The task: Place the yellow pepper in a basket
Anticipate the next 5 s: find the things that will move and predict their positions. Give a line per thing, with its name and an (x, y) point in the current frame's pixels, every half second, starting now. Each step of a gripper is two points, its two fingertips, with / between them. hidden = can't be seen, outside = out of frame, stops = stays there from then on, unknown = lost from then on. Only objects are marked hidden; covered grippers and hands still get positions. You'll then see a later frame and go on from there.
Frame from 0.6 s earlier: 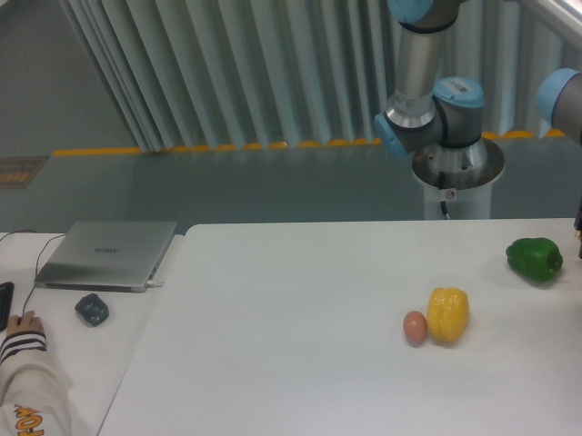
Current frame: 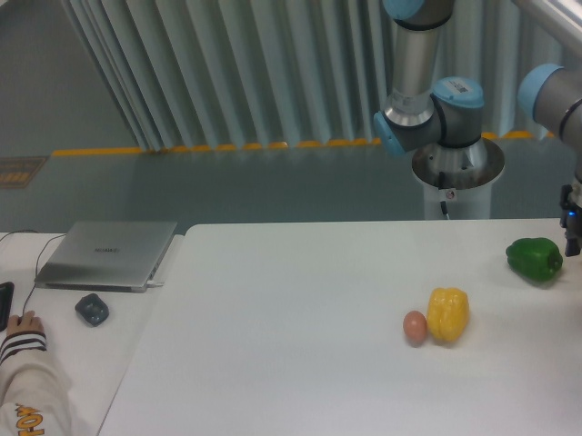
yellow pepper: (448, 315) (448, 315) (448, 315) (448, 315) (448, 315) (448, 315) (448, 315) (449, 317) (486, 306) (551, 285) hidden
gripper: outside/(569, 255) (573, 278)/(531, 248) (505, 282)/(460, 259) (474, 284)/(426, 273) (475, 305)/(428, 296) (472, 314)/(425, 306) (465, 317)/(419, 309) (474, 326)/(429, 318) (468, 325)/(448, 321) (557, 290)/(534, 285) outside

